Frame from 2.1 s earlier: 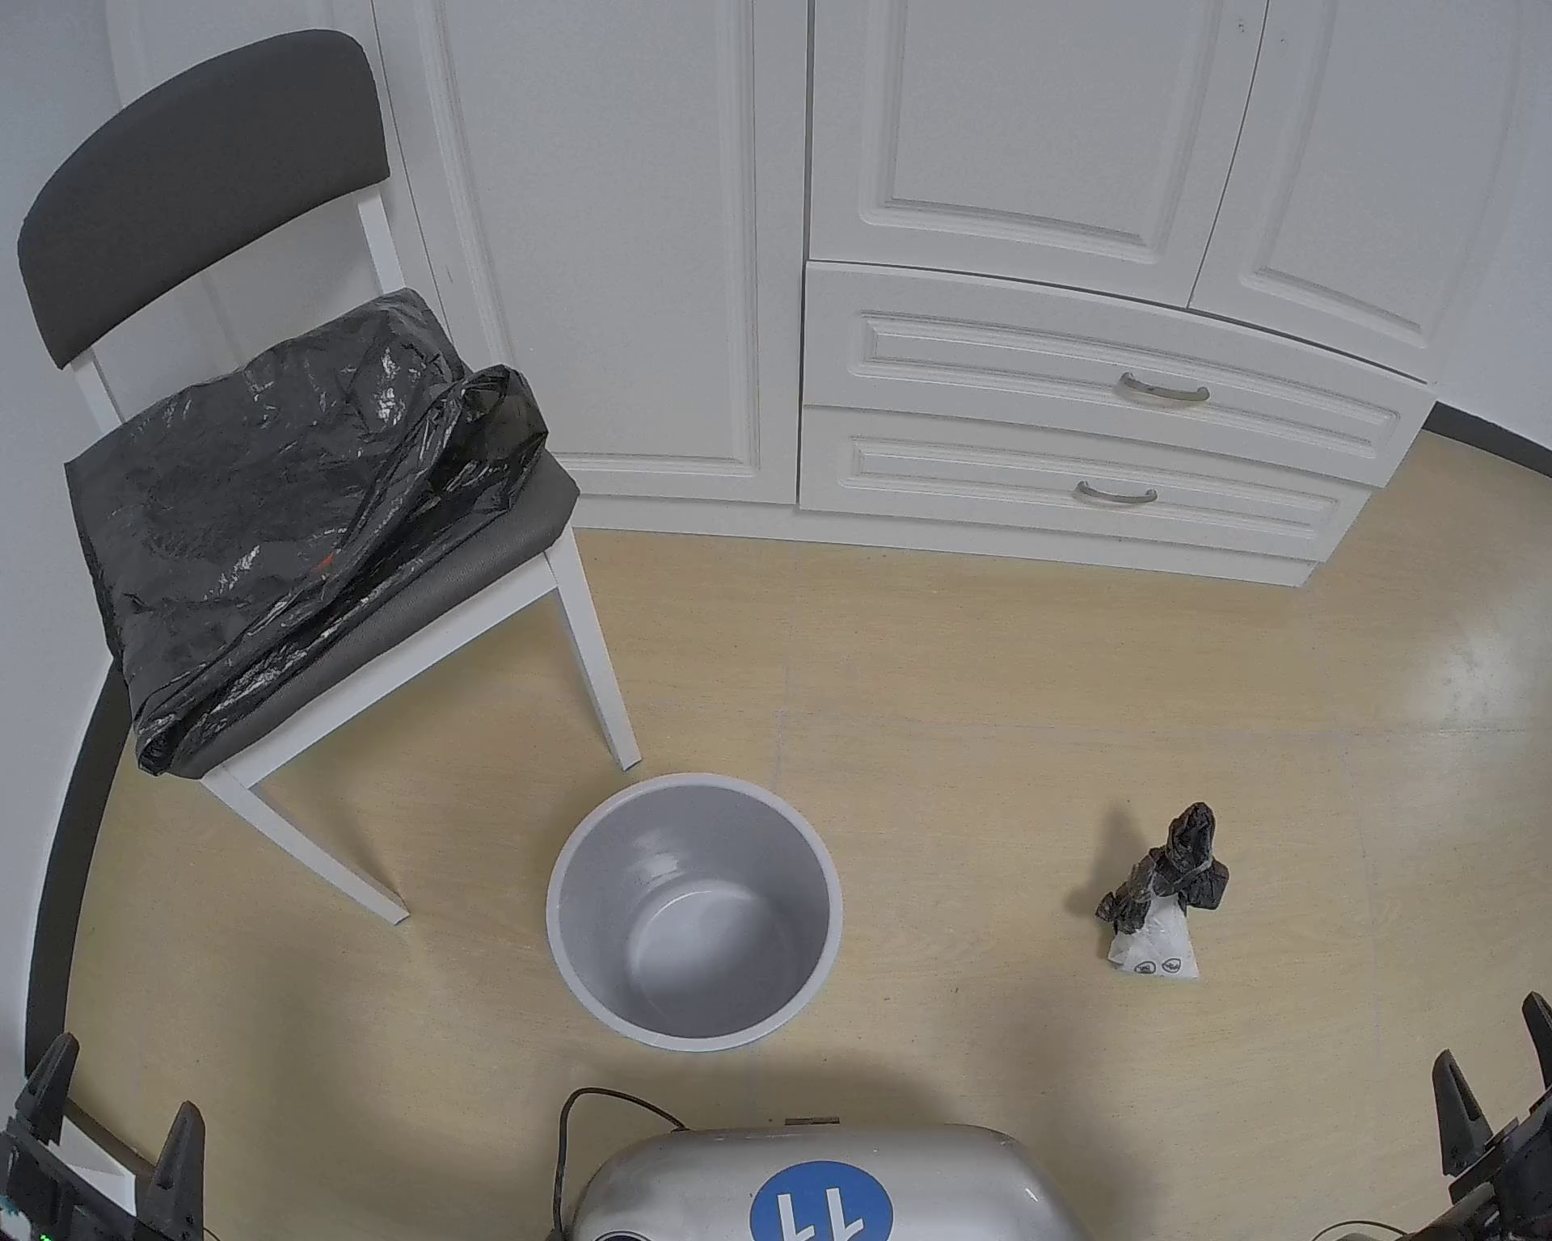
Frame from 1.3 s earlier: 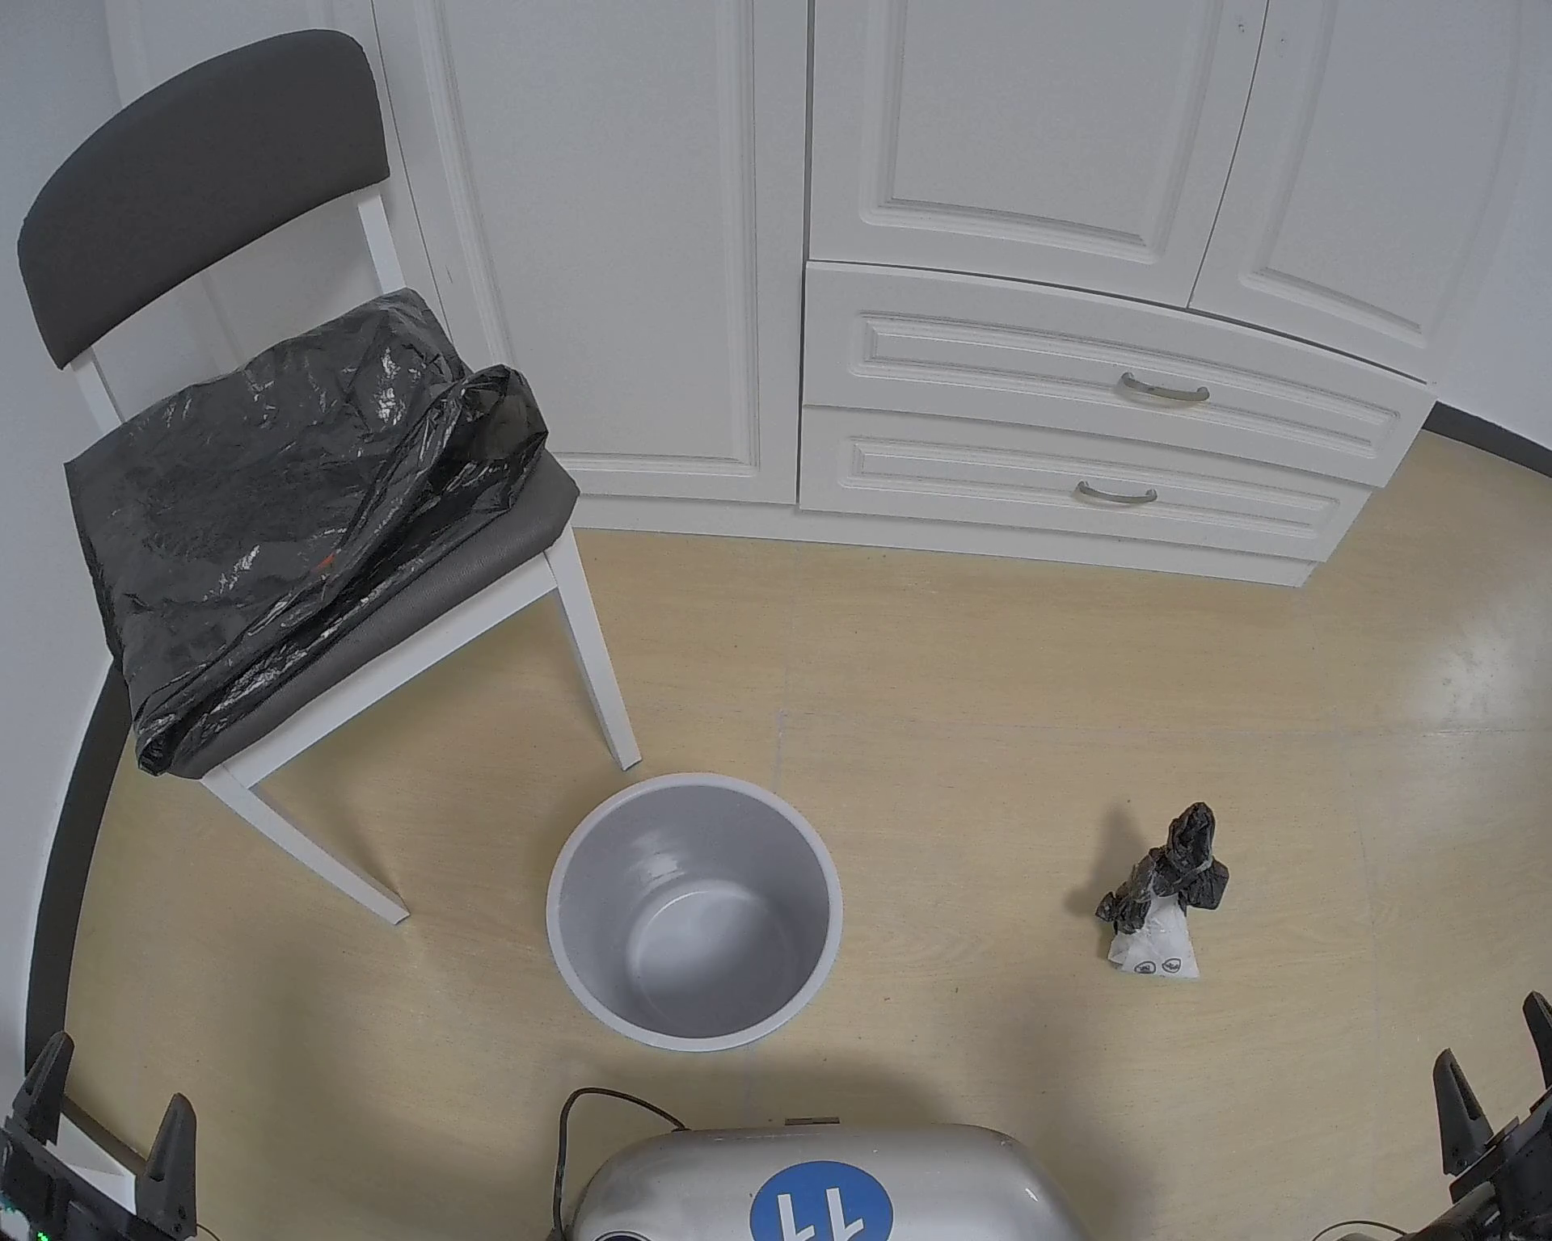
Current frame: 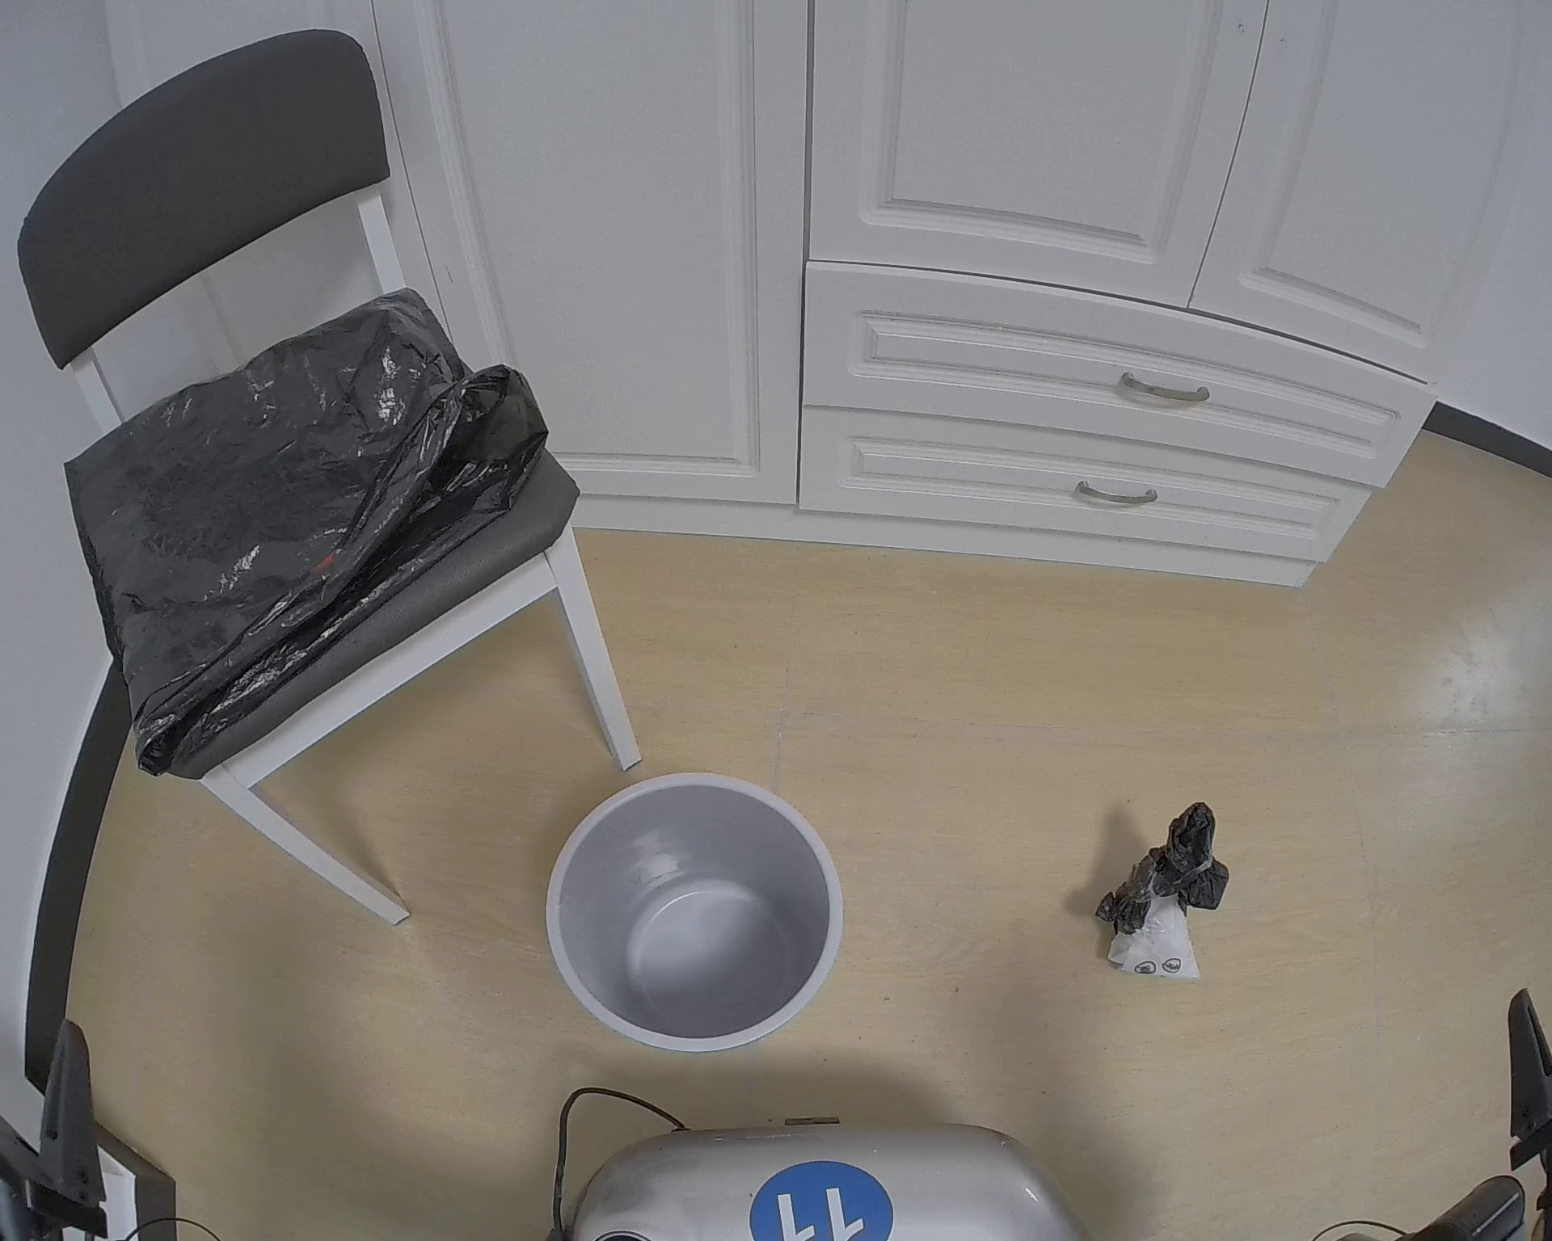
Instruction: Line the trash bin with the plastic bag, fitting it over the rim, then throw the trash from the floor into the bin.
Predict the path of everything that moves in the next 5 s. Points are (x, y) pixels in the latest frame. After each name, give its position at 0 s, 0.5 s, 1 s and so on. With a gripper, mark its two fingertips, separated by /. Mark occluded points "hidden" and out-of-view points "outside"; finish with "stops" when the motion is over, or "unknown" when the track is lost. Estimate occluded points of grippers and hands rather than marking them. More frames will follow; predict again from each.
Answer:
robot's left gripper: outside/(71, 1023) outside/(69, 986) outside/(72, 799) (12, 707)/(120, 733) (68, 717)/(171, 749) (65, 714)/(163, 740) (51, 717)/(147, 738) (54, 708)/(150, 731) (53, 700)/(148, 721) (39, 677)/(130, 683) (38, 666)/(130, 657)
robot's right gripper: (1521, 995)/outside (1532, 935)/outside (1519, 652)/outside (1419, 614)/(1495, 659) (1359, 643)/(1445, 684) (1354, 649)/(1441, 688) (1357, 654)/(1443, 692) (1359, 652)/(1445, 690) (1364, 653)/(1449, 691) (1377, 641)/(1458, 681) (1397, 622)/(1473, 667)

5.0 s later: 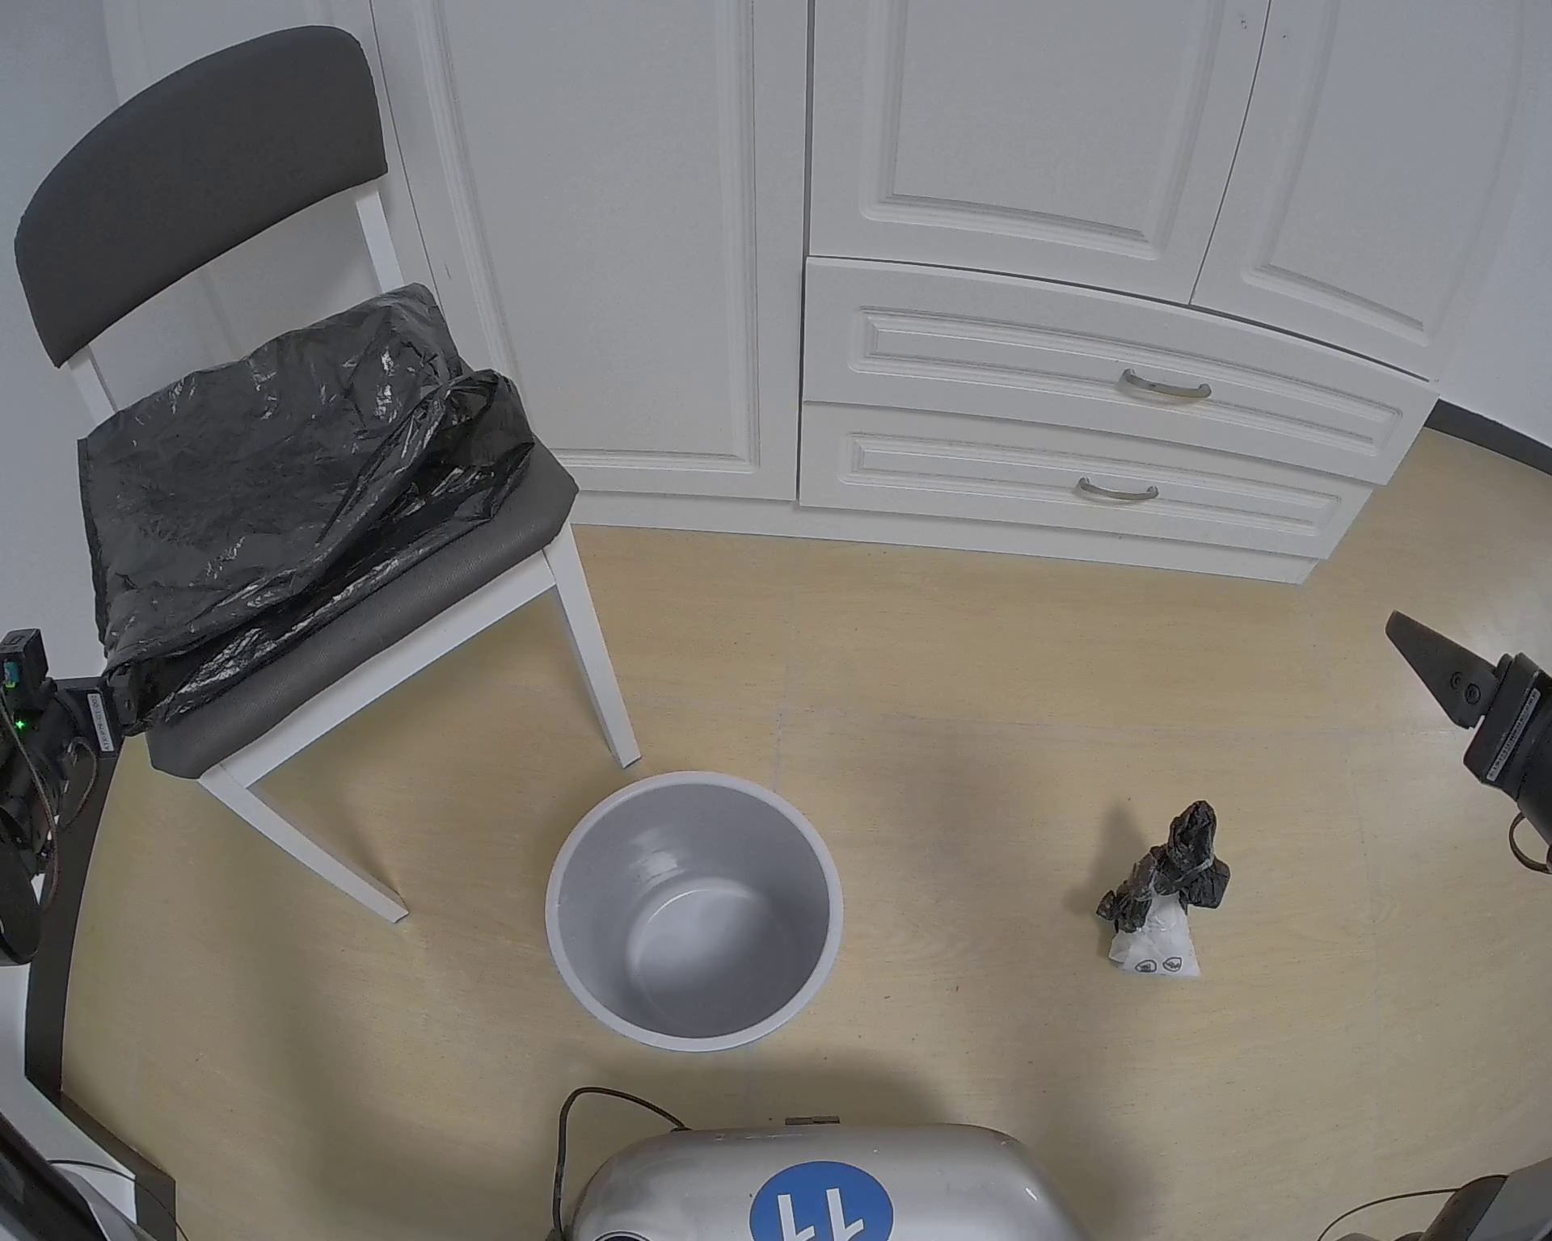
black plastic bag: (289, 499) (289, 497) (307, 493) (382, 478) (438, 518) (449, 525) (449, 523) (449, 521) (439, 531) (441, 507) (446, 474)
robot's left gripper: (38, 666)/(130, 657) (76, 659)/(89, 658) (110, 597)/(116, 597) (235, 474)/(242, 475) (217, 301)/(223, 302) (233, 176)/(239, 174) (236, 112)/(242, 109) (244, 95)/(250, 91) (265, 77)/(272, 73) (242, 75)/(247, 71) (202, 71)/(207, 67)
robot's right gripper: (1397, 622)/(1473, 667) (1399, 624)/(1472, 667) (1384, 636)/(1462, 670) (1286, 629)/(1377, 644) (1189, 688)/(1289, 683) (1109, 823)/(1223, 777) (1007, 876)/(1133, 826) (845, 969)/(993, 897) (636, 1027)/(806, 955) (548, 890)/(725, 876) (686, 765)/(839, 789)

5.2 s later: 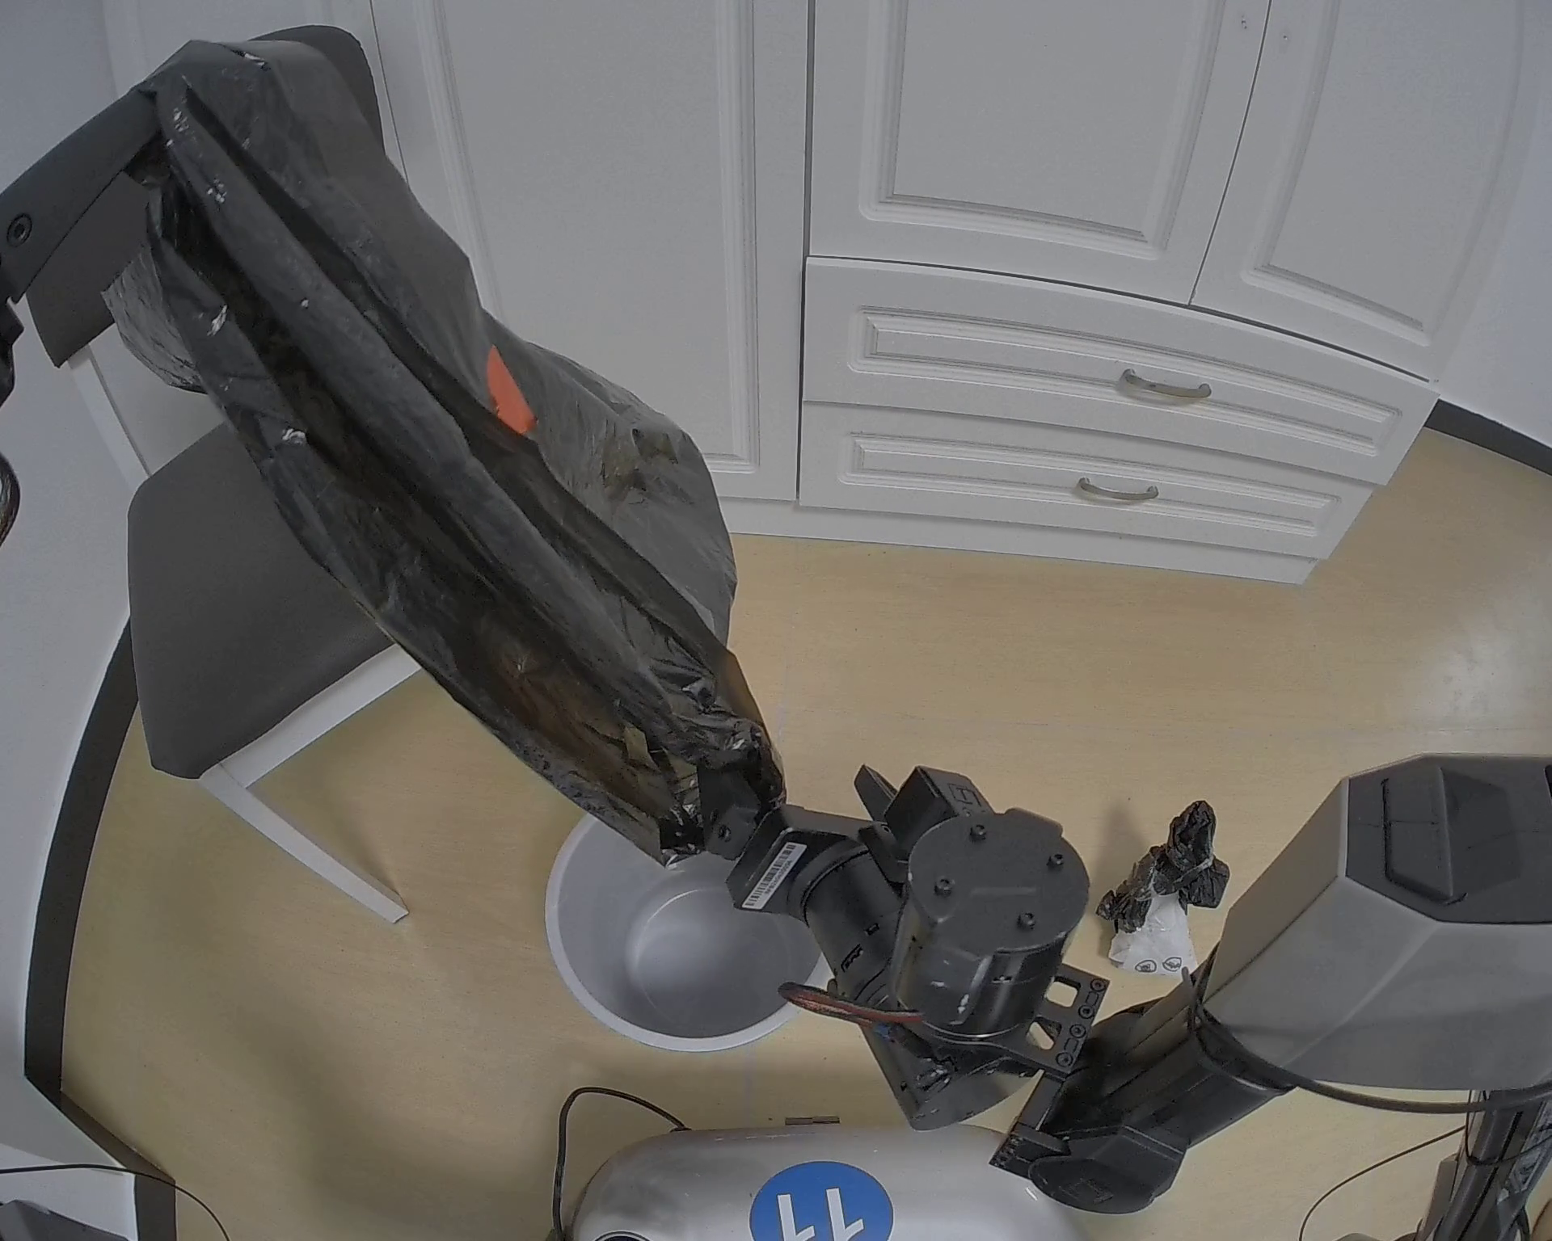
black plastic bag: (449, 461) (565, 551) (681, 642) (746, 684) (776, 693) (806, 701) (861, 771) (833, 885) (769, 991) (681, 994) (583, 930)
robot's left gripper: (197, 69)/(203, 65) (227, 188)/(232, 185) (262, 577)/(269, 578) (205, 705)/(211, 705) (226, 687)/(231, 688) (236, 660)/(241, 660) (299, 799)/(305, 801) (290, 795)/(296, 799) (374, 820)/(378, 827) (418, 888)/(422, 896) (501, 877)/(506, 884)
robot's right gripper: (711, 743)/(858, 775) (798, 741)/(805, 742) (993, 734)/(1000, 735) (1186, 692)/(1192, 692) (1199, 685)/(1206, 686) (1228, 716)/(1234, 715) (1284, 871)/(1289, 866) (1272, 861)/(1276, 855) (1160, 984)/(1163, 974) (863, 937)/(870, 929) (551, 932)/(560, 928)

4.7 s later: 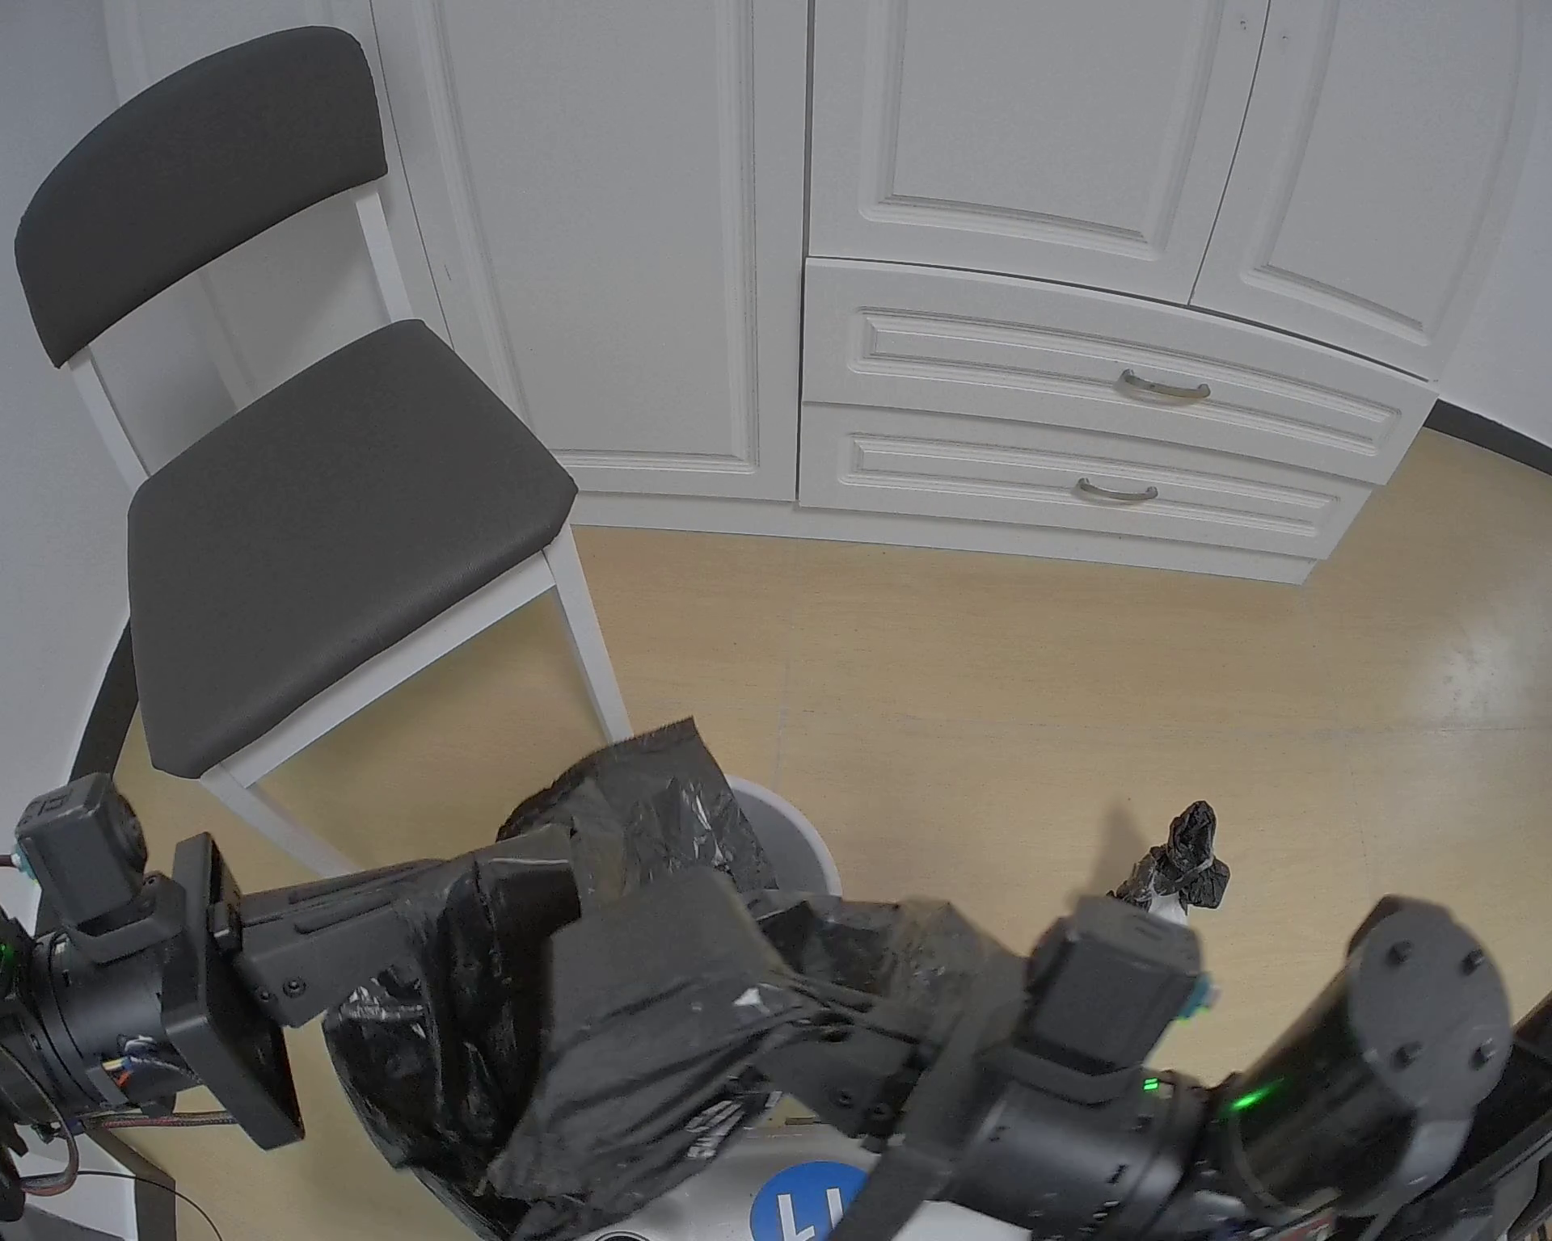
black plastic bag: (643, 969) (560, 908) (548, 868) (532, 779) (548, 795) (599, 886) (650, 964) (713, 933) (740, 897) (766, 905) (765, 934)
robot's left gripper: (448, 876)/(453, 884) (499, 854)/(504, 861) (450, 769)/(455, 774) (429, 725)/(434, 729) (504, 781)/(509, 786) (560, 904)/(565, 911) (669, 902)/(676, 907) (855, 810)/(862, 812) (957, 805)/(964, 806) (1020, 800)/(1027, 801) (968, 830)/(973, 830)
robot's right gripper: (683, 984)/(691, 977) (535, 883)/(544, 881) (517, 904)/(525, 903) (519, 796)/(526, 795) (596, 853)/(603, 852) (722, 1041)/(729, 1039) (819, 1066)/(825, 1062) (852, 1009)/(859, 1004) (870, 1015)/(876, 1010) (882, 1028)/(889, 1022) (864, 1049)/(870, 1043)

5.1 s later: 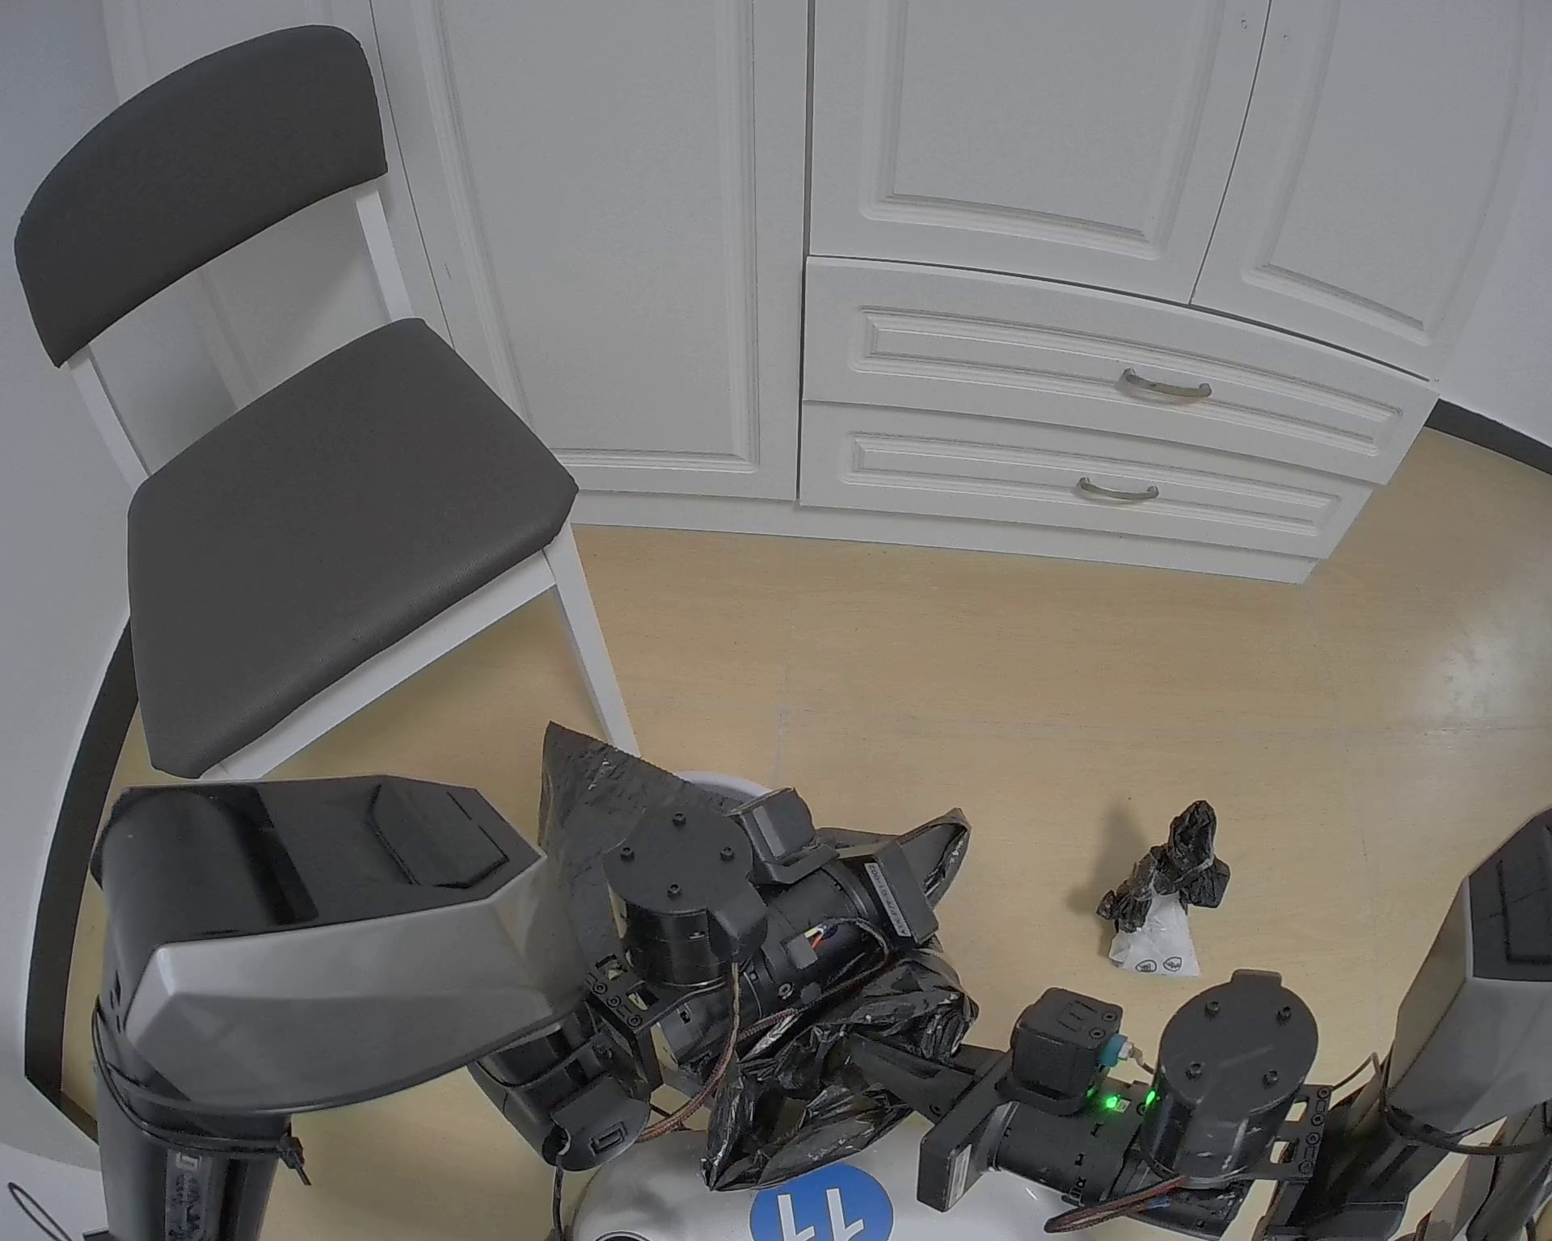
black plastic bag: (764, 940) (744, 924) (740, 911) (743, 902) (748, 894) (752, 887) (752, 890) (771, 902) (800, 921) (804, 927) (779, 908)
robot's left gripper: (952, 824)/(957, 823) (878, 778)/(883, 776) (841, 769)/(898, 756) (783, 823)/(895, 833) (587, 841)/(712, 870) (468, 834)/(574, 850) (534, 816)/(541, 817) (638, 840)/(645, 841) (730, 912)/(736, 913) (735, 954)/(741, 955) (641, 902)/(646, 903)
robot's right gripper: (857, 1046)/(863, 1040) (857, 1004)/(863, 1000) (866, 981)/(872, 978) (887, 953)/(894, 950) (902, 947)/(909, 943) (911, 946)/(918, 942) (908, 952)/(915, 948) (902, 964)/(908, 960) (902, 966)/(909, 961) (900, 961)/(906, 957) (883, 942)/(889, 937)

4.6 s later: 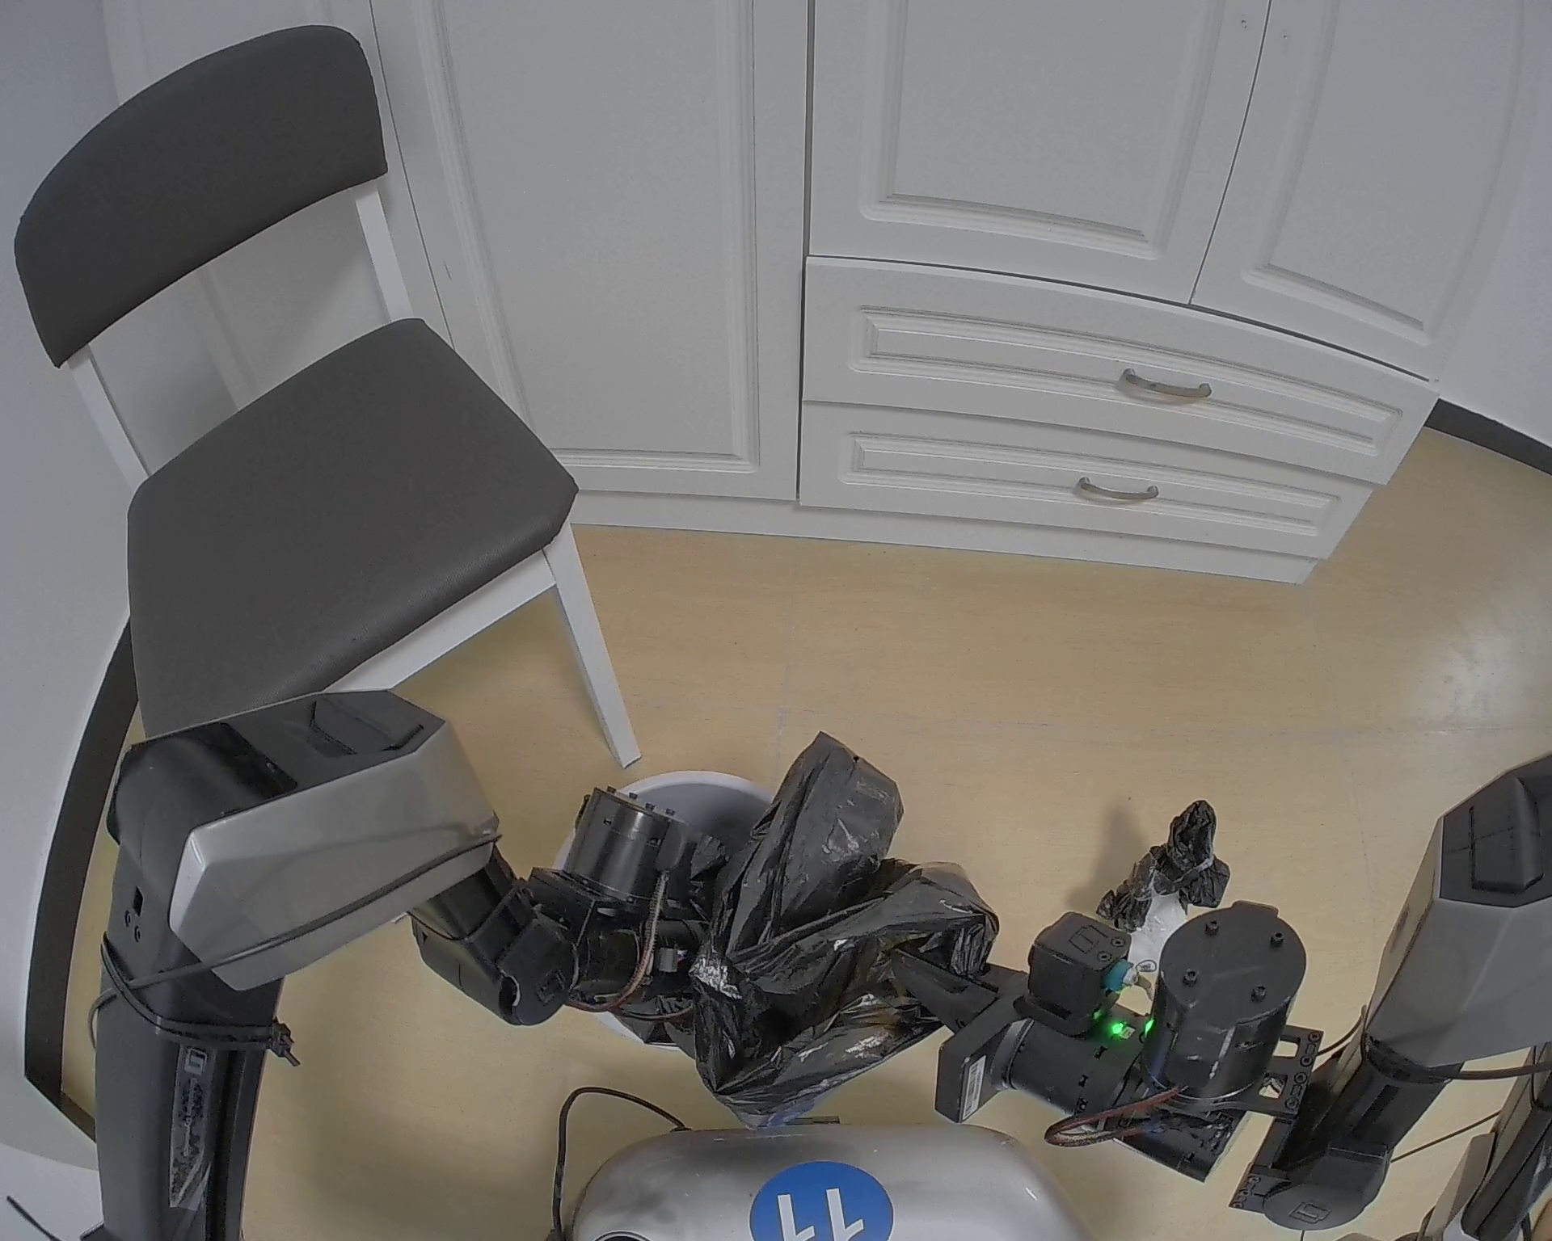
black plastic bag: (805, 928) (772, 903) (740, 877) (768, 915) (797, 952) (818, 983) (817, 996) (817, 1000) (818, 1002) (814, 994) (797, 962)
robot's left gripper: (727, 950)/(733, 950) (633, 897)/(639, 897) (592, 839)/(598, 839) (570, 803)/(576, 803) (627, 786)/(663, 788) (688, 789)/(808, 824) (749, 792)/(864, 833) (714, 808)/(828, 849) (731, 833)/(839, 887) (789, 853)/(821, 870) (701, 812)/(707, 815)
robot's right gripper: (898, 960)/(904, 955) (878, 937)/(884, 932) (800, 840)/(807, 837) (840, 963)/(847, 959) (987, 1047)/(993, 1041) (978, 1105)/(984, 1099) (967, 1121)/(973, 1115) (967, 1118)/(973, 1112) (967, 1117)/(973, 1110) (961, 1113)/(967, 1106) (967, 1075)/(973, 1069)

